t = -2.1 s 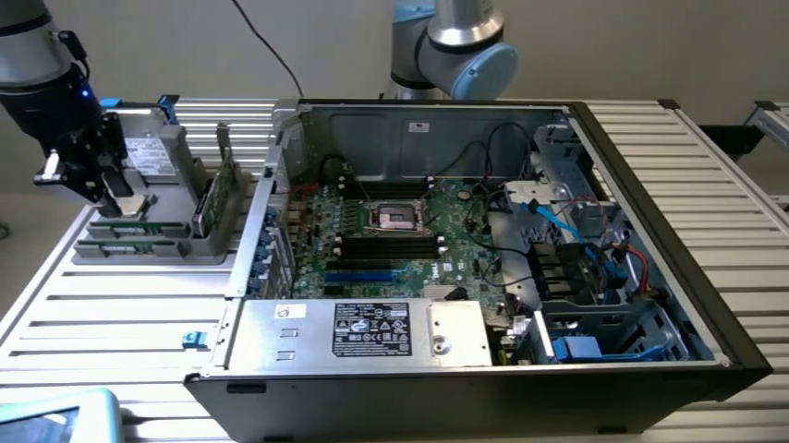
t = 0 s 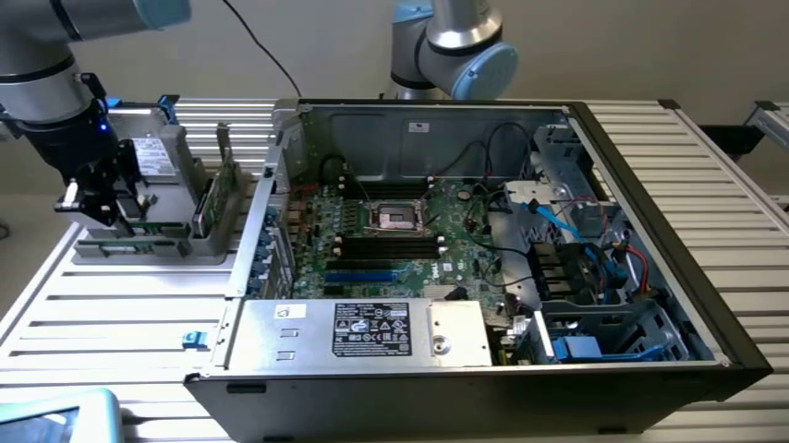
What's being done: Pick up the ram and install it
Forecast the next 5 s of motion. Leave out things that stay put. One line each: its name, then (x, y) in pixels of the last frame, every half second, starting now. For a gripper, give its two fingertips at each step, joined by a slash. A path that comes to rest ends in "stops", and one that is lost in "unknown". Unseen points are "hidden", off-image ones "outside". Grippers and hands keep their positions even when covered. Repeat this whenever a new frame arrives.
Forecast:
gripper: (135, 216)/(124, 234) (138, 220)/(127, 238) (141, 224)/(131, 242) (143, 226)/(133, 244) (142, 226)/(133, 244) (140, 228)/(130, 246) (140, 230)/(130, 248) (139, 234)/(129, 251) stops

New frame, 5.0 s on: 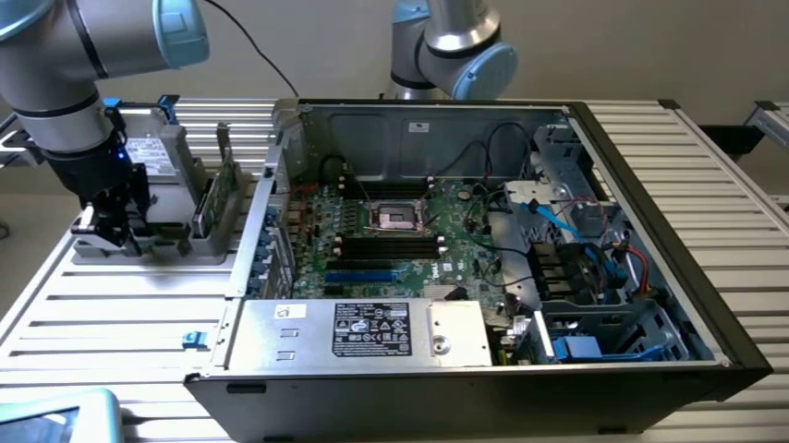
green RAM stick: (128, 247) (128, 247) (128, 247) (128, 247) (128, 247) (128, 247) (128, 246) (128, 246) (128, 246) (125, 241) (118, 231)
gripper: (143, 236)/(132, 254) (143, 236)/(133, 253) (143, 236)/(132, 253) (143, 236)/(133, 254) (143, 236)/(133, 254) (141, 241)/(136, 250) (139, 245)/(138, 246) (139, 245)/(138, 246) (139, 245)/(138, 246) (136, 240)/(135, 242) (130, 231)/(129, 232)

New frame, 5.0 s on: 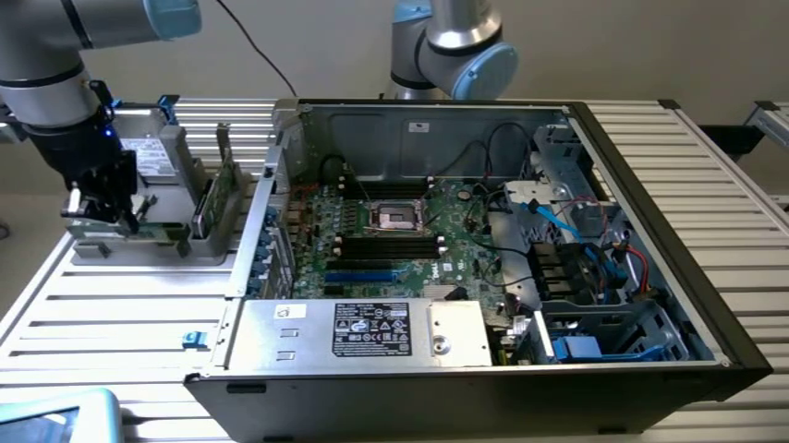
green RAM stick: (118, 231) (111, 221) (104, 210) (96, 199) (88, 189) (79, 177) (69, 163) (62, 148) (59, 135) (71, 129) (91, 127)
gripper: (130, 231)/(129, 232) (119, 216)/(118, 217) (113, 205)/(112, 207) (108, 196)/(106, 197) (102, 185)/(100, 187) (94, 173)/(92, 174) (84, 158)/(82, 159) (74, 142)/(72, 144) (74, 129)/(72, 131) (88, 124)/(87, 125) (107, 122)/(106, 123)

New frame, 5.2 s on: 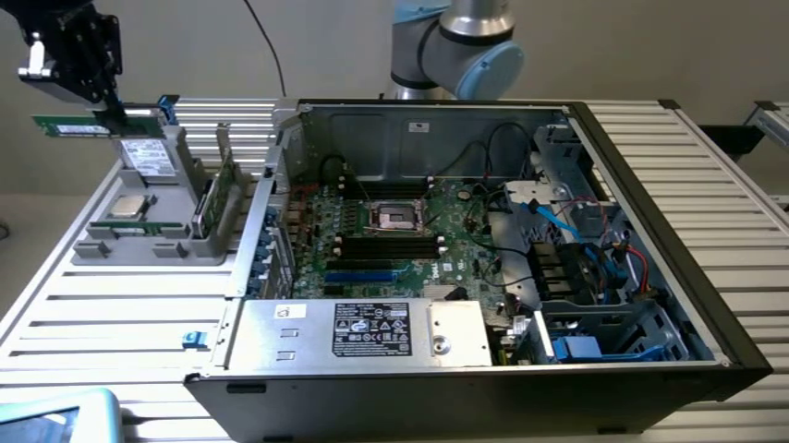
green RAM stick: (99, 127) (116, 125) (133, 124) (150, 123) (168, 122) (186, 122) (206, 121) (226, 121) (247, 121) (269, 121) (285, 121)
gripper: (116, 121)/(114, 123) (133, 120)/(132, 122) (150, 119)/(149, 120) (168, 118)/(167, 120) (186, 118)/(185, 120) (204, 118)/(204, 119) (224, 117)/(224, 119) (245, 117)/(244, 119) (266, 117)/(265, 119) (286, 117)/(286, 118) (304, 117)/(304, 119)

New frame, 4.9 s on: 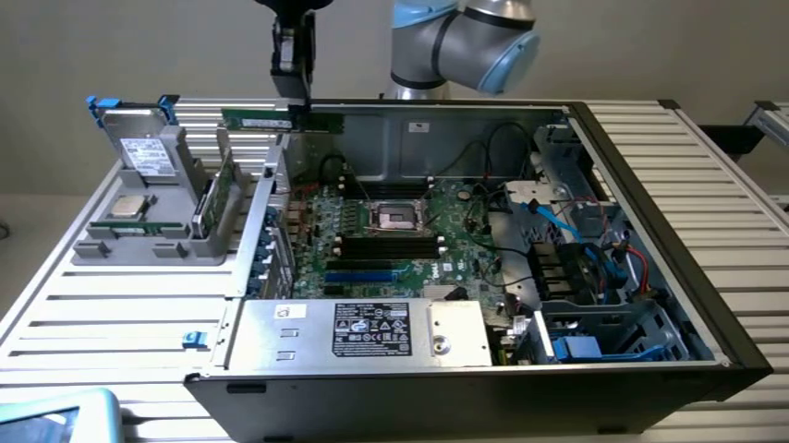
green RAM stick: (282, 121) (296, 121) (307, 122) (318, 122) (330, 122) (345, 123) (352, 125) (363, 127) (375, 128) (386, 129) (387, 132)
gripper: (301, 117)/(301, 119) (314, 117)/(314, 119) (326, 117)/(325, 119) (336, 118)/(336, 119) (347, 118)/(347, 119) (363, 118)/(363, 120) (368, 120)/(368, 122) (378, 122)/(378, 124) (393, 123)/(394, 125) (405, 123)/(405, 125) (408, 124)/(408, 125)

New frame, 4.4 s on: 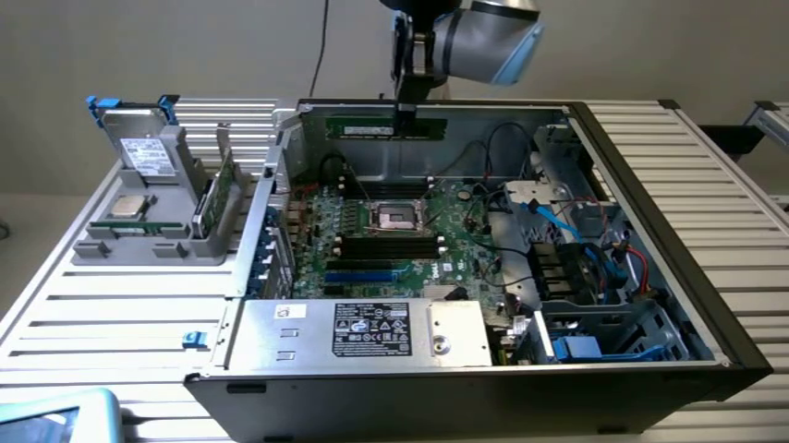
green RAM stick: (386, 128) (387, 131) (388, 135) (390, 138) (391, 141) (391, 146) (391, 153) (391, 158) (391, 164) (391, 169) (391, 174)
gripper: (403, 123)/(403, 125) (408, 124)/(408, 125) (408, 126)/(408, 128) (408, 130)/(408, 132) (408, 136)/(408, 137) (407, 142)/(408, 143) (407, 148)/(407, 149) (407, 154)/(407, 155) (407, 159)/(407, 161) (407, 164)/(407, 166) (407, 169)/(407, 171)

